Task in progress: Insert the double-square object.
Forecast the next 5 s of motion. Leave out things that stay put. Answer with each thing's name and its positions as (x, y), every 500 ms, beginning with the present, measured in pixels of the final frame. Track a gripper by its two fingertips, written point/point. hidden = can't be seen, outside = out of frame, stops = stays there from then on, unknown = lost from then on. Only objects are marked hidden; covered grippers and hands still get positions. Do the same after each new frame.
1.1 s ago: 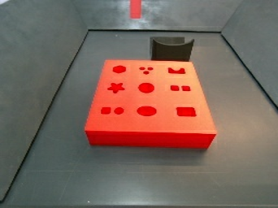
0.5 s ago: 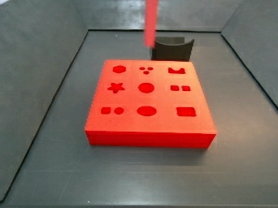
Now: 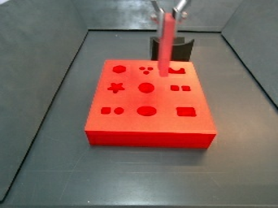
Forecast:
red double-square peg: (166, 45) (175, 52) (177, 53) (178, 51) (183, 49) (191, 55) (186, 60) (185, 53) (183, 46) stops
gripper: (178, 35)/(157, 36) (186, 41)/(168, 45) (183, 41)/(169, 47) (182, 39)/(173, 47) (185, 36)/(178, 45) (194, 44)/(185, 52) (193, 48)/(178, 55) (193, 41)/(175, 45) (192, 38)/(173, 39) (194, 37)/(174, 35) (192, 41)/(174, 36)

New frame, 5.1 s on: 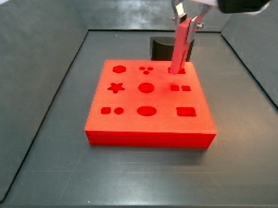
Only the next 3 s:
red double-square peg: (182, 46) (182, 47) (183, 54) (186, 62) (186, 66) stops
gripper: (192, 42)/(175, 36) (191, 44)/(177, 36) (190, 54)/(181, 45) (187, 61)/(185, 51) (187, 66)/(185, 56) (189, 63)/(186, 52) (187, 65)/(184, 55)

